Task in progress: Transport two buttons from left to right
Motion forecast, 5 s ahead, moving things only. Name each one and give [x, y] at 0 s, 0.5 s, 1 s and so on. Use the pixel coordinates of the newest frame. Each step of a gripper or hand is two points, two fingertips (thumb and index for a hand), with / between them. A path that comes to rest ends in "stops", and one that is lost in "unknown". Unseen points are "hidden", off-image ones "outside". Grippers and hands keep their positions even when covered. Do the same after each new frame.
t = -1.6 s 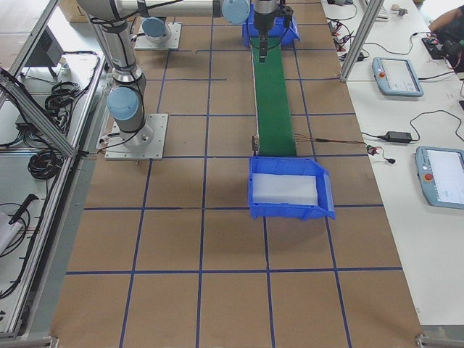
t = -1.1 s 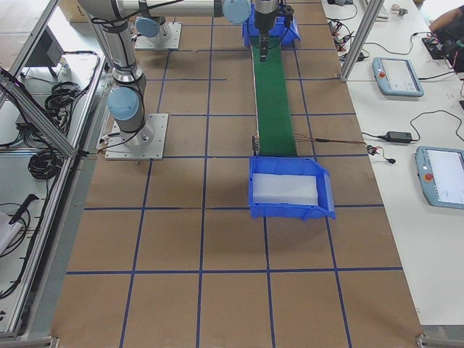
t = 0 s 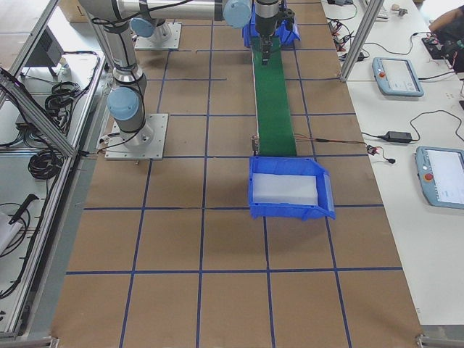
right gripper: [265, 65]/[265, 58] [265, 66]/[265, 58] [266, 66]/[265, 58] [269, 73]/[264, 64] [275, 87]/[262, 75] [280, 95]/[262, 84] [284, 98]/[264, 91] [288, 101]/[266, 97] [290, 102]/[267, 100] stops
left gripper: outside outside outside outside outside outside outside [261, 22]/[265, 18] [265, 20]/[267, 16] [271, 17]/[272, 13] [274, 19]/[274, 16]

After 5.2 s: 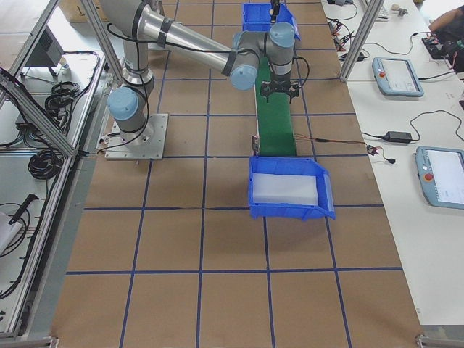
yellow push button: [274, 16] hidden hidden hidden hidden [270, 44] [271, 45] [271, 47] [271, 49] [272, 51] hidden
right gripper: [291, 104]/[268, 102] [289, 105]/[266, 104] [287, 107]/[265, 105] [287, 108]/[265, 107] [288, 110]/[266, 109] [290, 111]/[268, 111] [291, 112]/[269, 112] stops
left gripper: [274, 22]/[274, 18] [273, 27]/[273, 23] [273, 32]/[273, 29] outside outside outside outside outside outside outside outside
human hand: [435, 30]/[431, 30] [435, 30]/[431, 30] [435, 30]/[431, 30] [435, 30]/[431, 30] [435, 30]/[431, 30] [435, 30]/[431, 30] [441, 25]/[436, 24] [448, 18]/[443, 16] [452, 16]/[447, 15] stops

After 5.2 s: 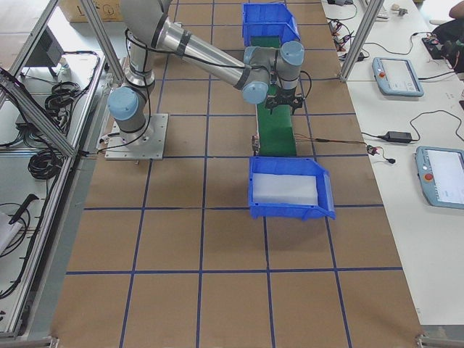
red push button: hidden hidden hidden hidden hidden [276, 85] [276, 86] [276, 88] [276, 91] [276, 94] [276, 97]
human hand: [454, 17]/[450, 15] [450, 21]/[449, 23] [446, 24]/[449, 31] [445, 27]/[450, 36] [449, 26]/[453, 36] [453, 26]/[457, 36] [455, 26]/[459, 35] [454, 26]/[458, 35] [449, 27]/[454, 35] [442, 29]/[442, 32] [435, 30]/[431, 30]

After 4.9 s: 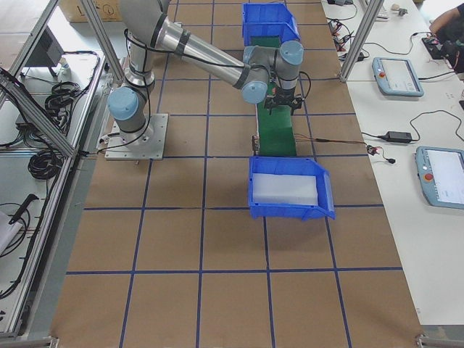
red push button: [276, 96] [277, 100] [277, 103] [277, 106] [277, 108] [278, 110] [278, 112] [278, 114] [278, 115] [285, 121] [294, 128]
yellow push button: hidden hidden [275, 78] [275, 79] [275, 81] [275, 84] [276, 86] [276, 88] [276, 89] hidden hidden
right gripper: [291, 115]/[270, 115] [291, 116]/[270, 115] [291, 116]/[270, 115] [291, 116]/[269, 115] [291, 116]/[269, 115] [290, 117]/[268, 116] [290, 117]/[268, 116] [290, 117]/[268, 116] [290, 117]/[268, 116] [295, 123]/[276, 122] [302, 131]/[286, 130]

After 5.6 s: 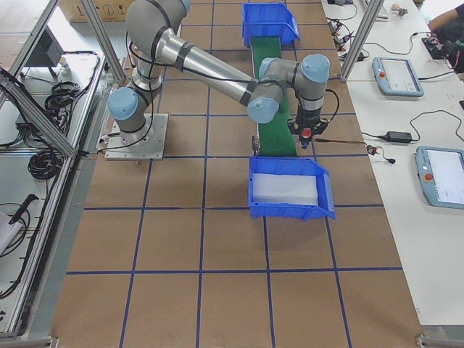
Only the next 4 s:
red push button: [305, 137] [301, 166] [296, 193] [294, 195] stops
right gripper: [310, 141]/[299, 141] [306, 170]/[295, 169] [302, 197]/[290, 196] [303, 198]/[285, 198] [304, 187]/[282, 188] [305, 161]/[283, 162] [305, 134]/[283, 137] [300, 132]/[278, 133] [294, 131]/[273, 131]

